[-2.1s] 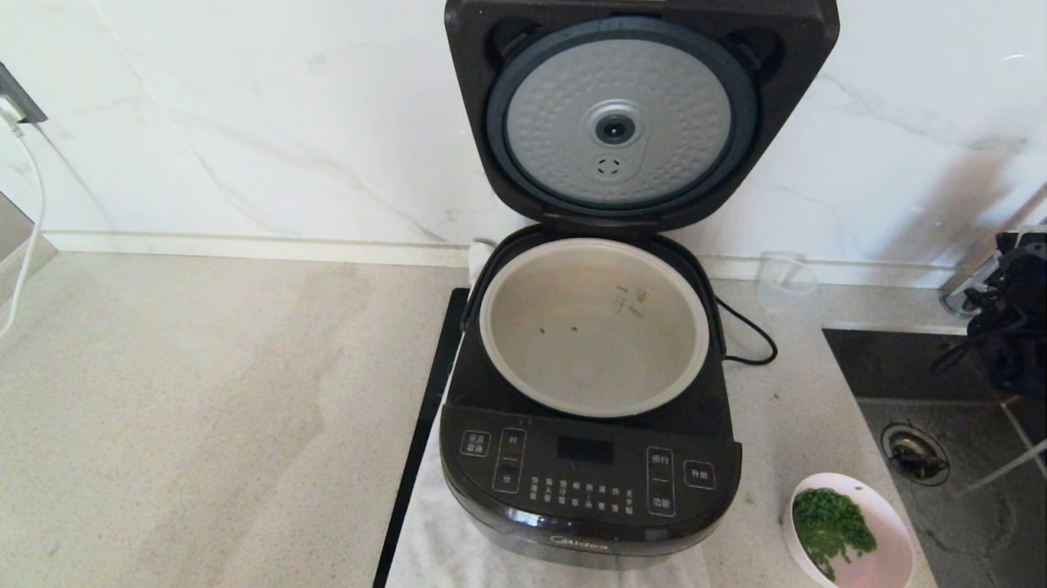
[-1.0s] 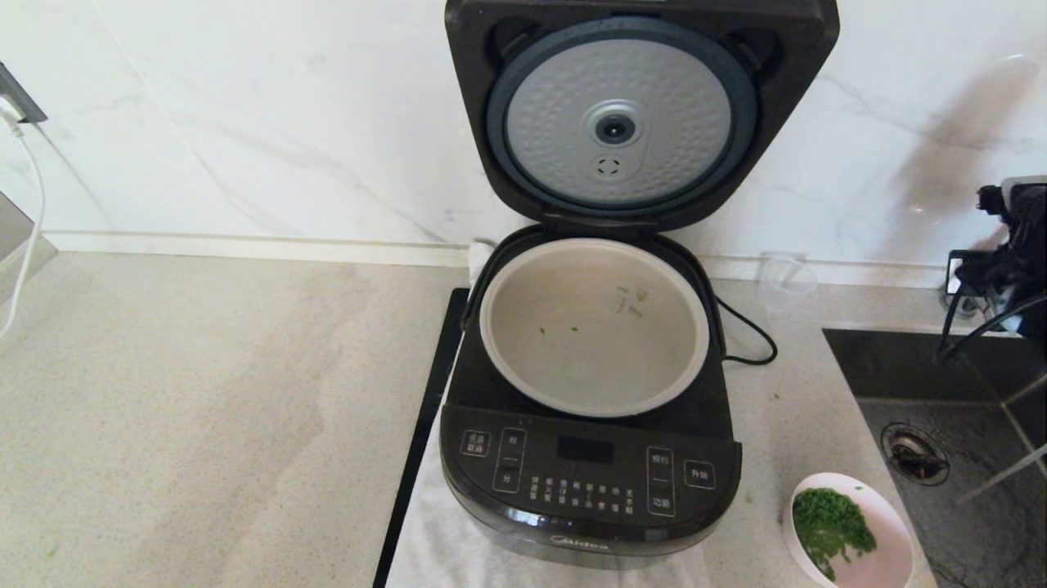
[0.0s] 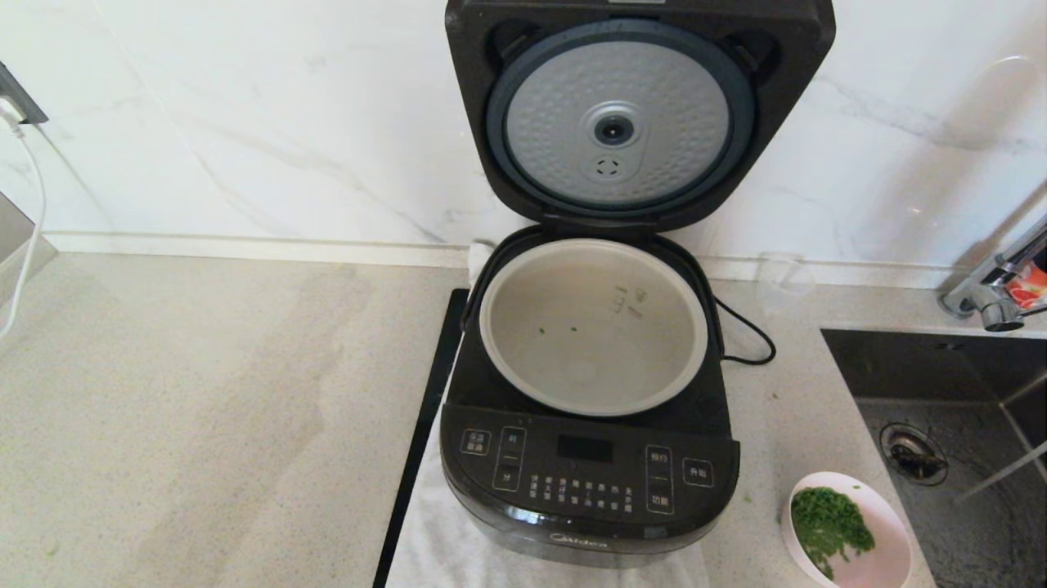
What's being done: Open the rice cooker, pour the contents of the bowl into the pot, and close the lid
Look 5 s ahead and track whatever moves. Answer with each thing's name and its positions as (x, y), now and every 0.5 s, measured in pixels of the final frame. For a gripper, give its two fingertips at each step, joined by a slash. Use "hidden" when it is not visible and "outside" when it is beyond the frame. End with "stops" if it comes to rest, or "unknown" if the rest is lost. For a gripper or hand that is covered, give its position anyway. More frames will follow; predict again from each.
pink bowl: (849, 536) (849, 536) (849, 536) (849, 536) (849, 536) (849, 536) (849, 536) (849, 536) (846, 528) (836, 499) (831, 483)
robot's right gripper: (1044, 585)/(1045, 585) outside outside outside outside outside (855, 557)/(948, 566) (848, 520)/(939, 533) (834, 491)/(922, 507) (824, 447)/(908, 469) (814, 420)/(894, 446)

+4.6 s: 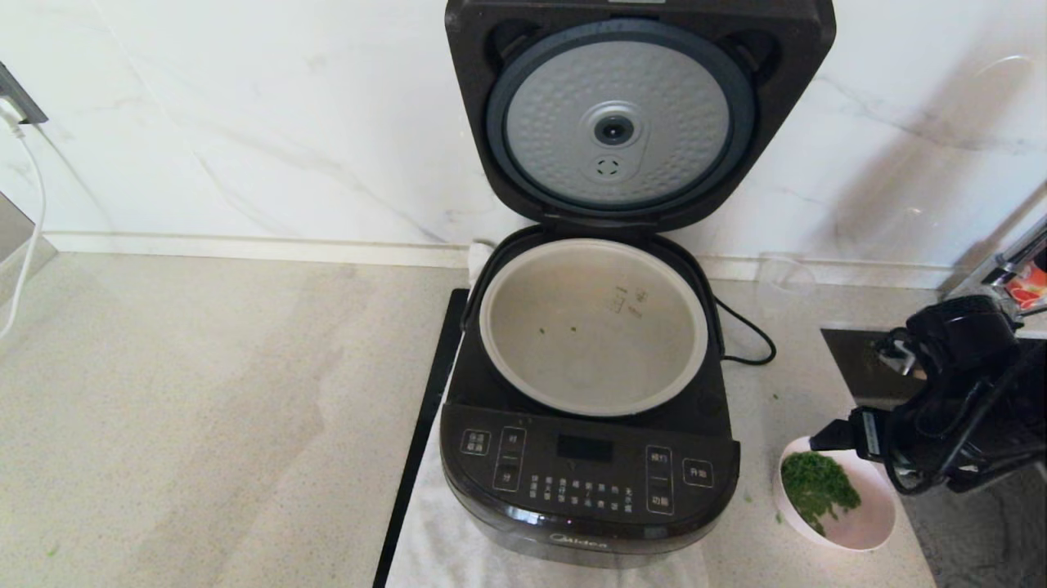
pink bowl: (834, 493) (830, 480) (826, 467) (825, 464) (825, 464) (828, 456) (848, 443) (916, 420) (1002, 409) (1045, 412) hidden
robot's right gripper: (821, 441)/(905, 464) (818, 419)/(899, 445) (847, 438)/(933, 466) (839, 454)/(922, 483) (857, 462)/(897, 477) (865, 472)/(867, 473) (888, 456)/(890, 457) (955, 447)/(957, 449) outside outside outside

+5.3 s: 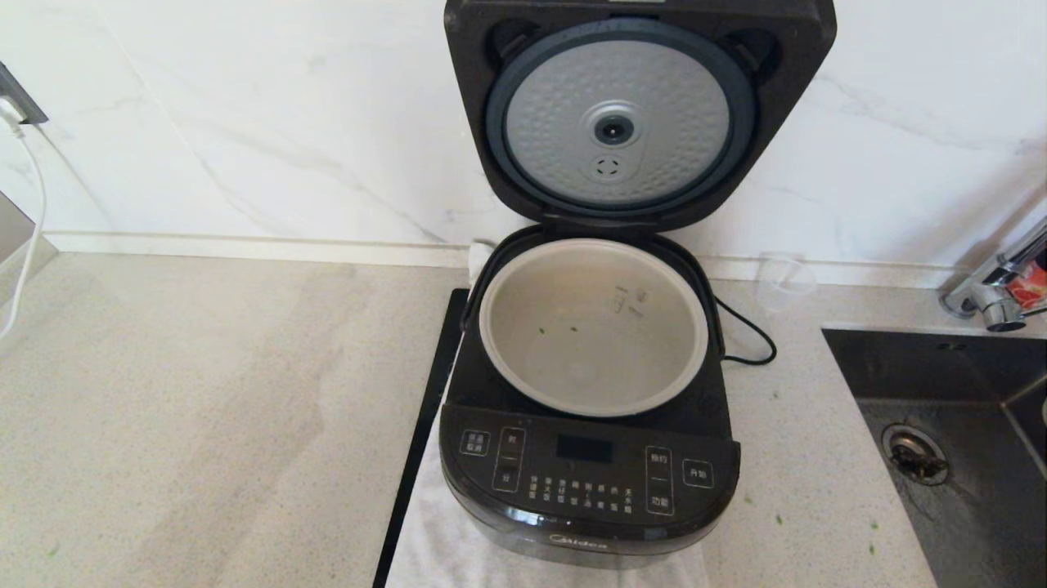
pink bowl: (1045, 412) (1045, 399) (1027, 389) (934, 361) (877, 340) (828, 329) (780, 318) (718, 316) (653, 321) (610, 328) (593, 320)
robot's right gripper: outside outside outside (975, 390)/(977, 391) (920, 359)/(922, 360) (885, 330)/(887, 331) (828, 319)/(830, 320) (764, 324)/(766, 325) (698, 327)/(700, 328) (663, 329)/(665, 330) (642, 332)/(644, 332)

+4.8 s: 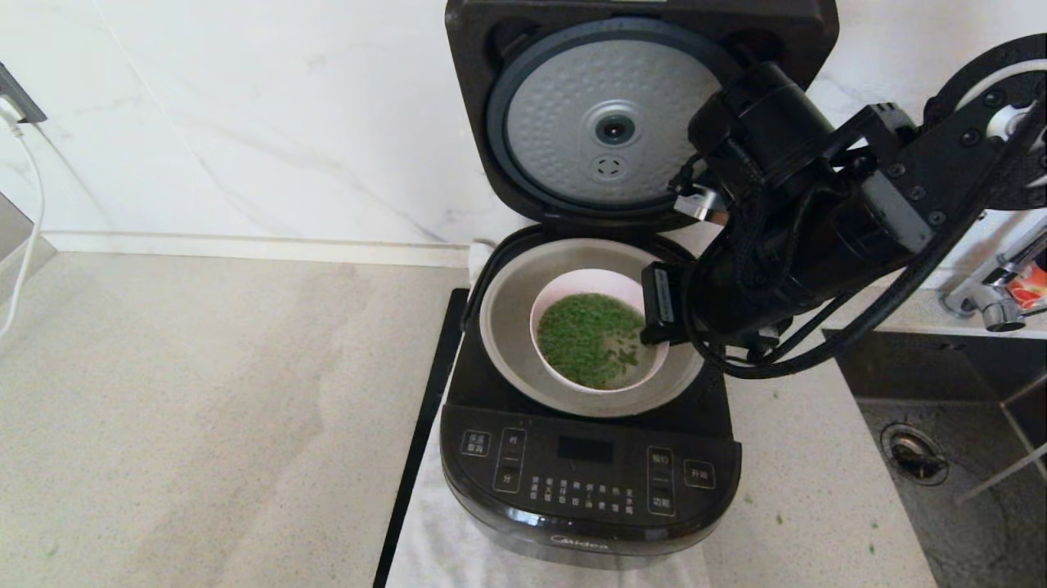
pink bowl: (595, 332) (589, 302) (588, 278) (595, 270) (587, 253) (590, 252) (581, 250) (571, 249) (568, 236) (583, 266) (666, 279)
robot's right gripper: (651, 335)/(653, 335) (633, 327)/(635, 327) (642, 282)/(644, 282) (649, 281)/(651, 281) (646, 249)/(648, 249) (651, 242)/(653, 241) (645, 258)/(647, 258) (634, 244)/(636, 244) (635, 223)/(638, 223) (648, 244)/(650, 244) (712, 263)/(714, 263)

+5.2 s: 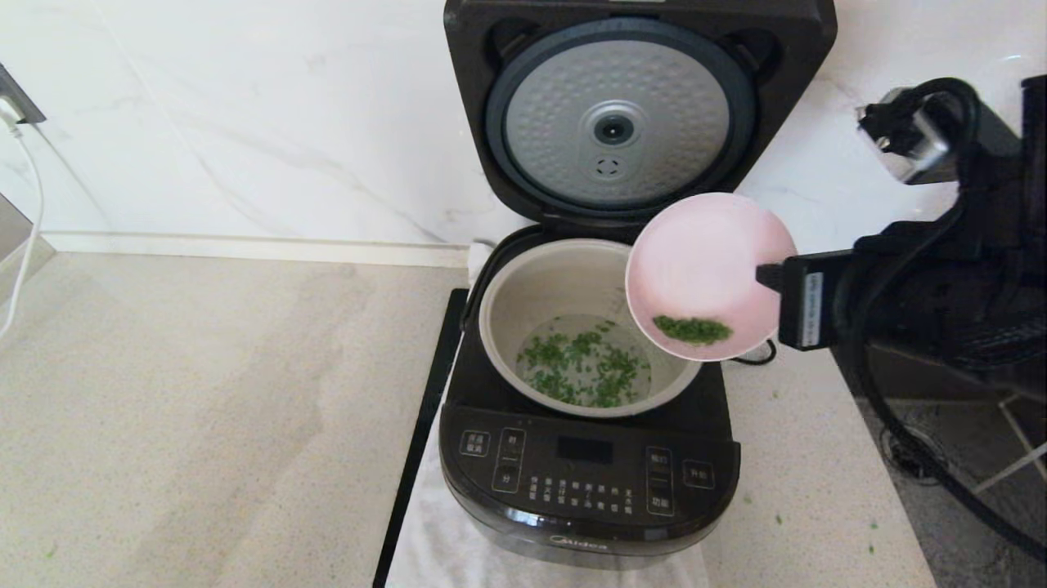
pink bowl: (712, 278) (868, 324) (964, 380) (1022, 414) hidden hidden hidden hidden hidden (1045, 389) (1034, 366)
robot's right gripper: (767, 268)/(769, 268) (909, 322)/(911, 322) (1023, 401)/(1025, 402) outside outside outside outside outside outside outside outside

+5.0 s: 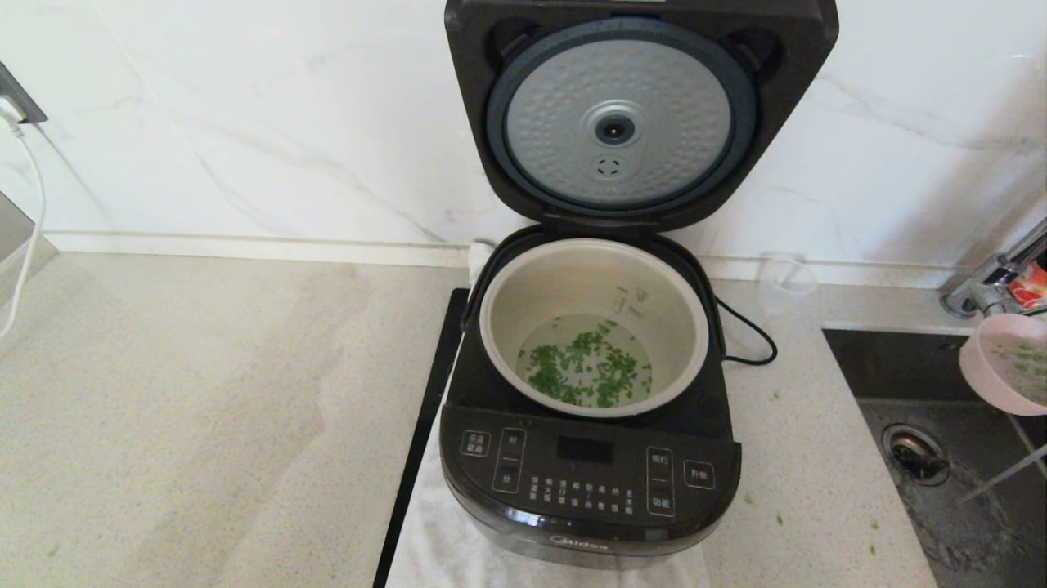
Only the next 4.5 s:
pink bowl: (1034, 366) (914, 352) (839, 320) (766, 293) (682, 282) (611, 287) (586, 277) (590, 258) (599, 237) (592, 230)
robot's right gripper: outside (956, 379)/(958, 380) (882, 341)/(884, 341) (811, 310)/(813, 311) (726, 295)/(728, 296) (660, 298)/(662, 298) (638, 288)/(640, 289) (644, 270)/(645, 271) (655, 243)/(657, 243) (648, 226)/(649, 226)

